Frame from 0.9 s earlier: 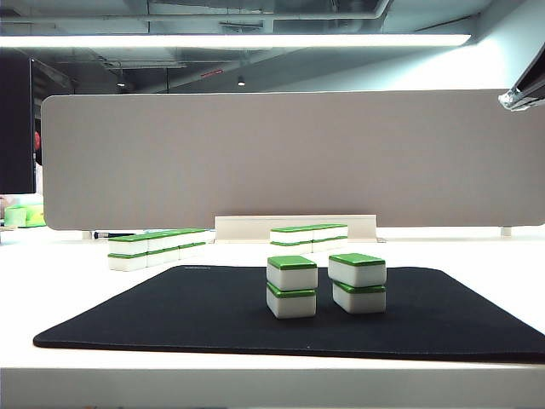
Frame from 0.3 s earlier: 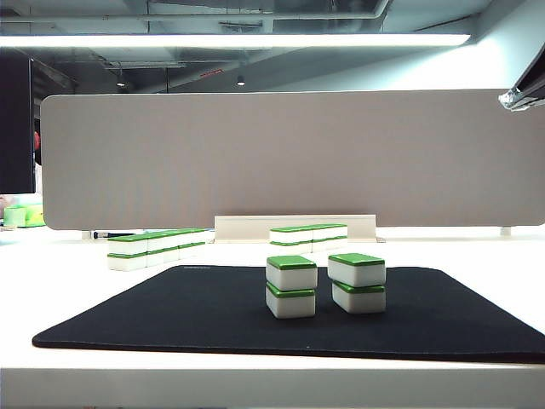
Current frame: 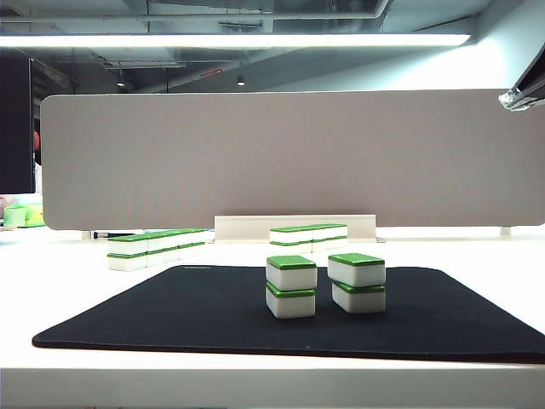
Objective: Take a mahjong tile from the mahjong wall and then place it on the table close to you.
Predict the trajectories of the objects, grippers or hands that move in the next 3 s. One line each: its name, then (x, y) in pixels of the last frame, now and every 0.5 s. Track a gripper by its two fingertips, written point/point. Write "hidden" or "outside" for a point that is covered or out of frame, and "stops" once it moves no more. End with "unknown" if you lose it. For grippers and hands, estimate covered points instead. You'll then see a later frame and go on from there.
robot's right gripper: (505, 105)/(505, 105) (511, 108)/(511, 108) outside outside outside outside outside

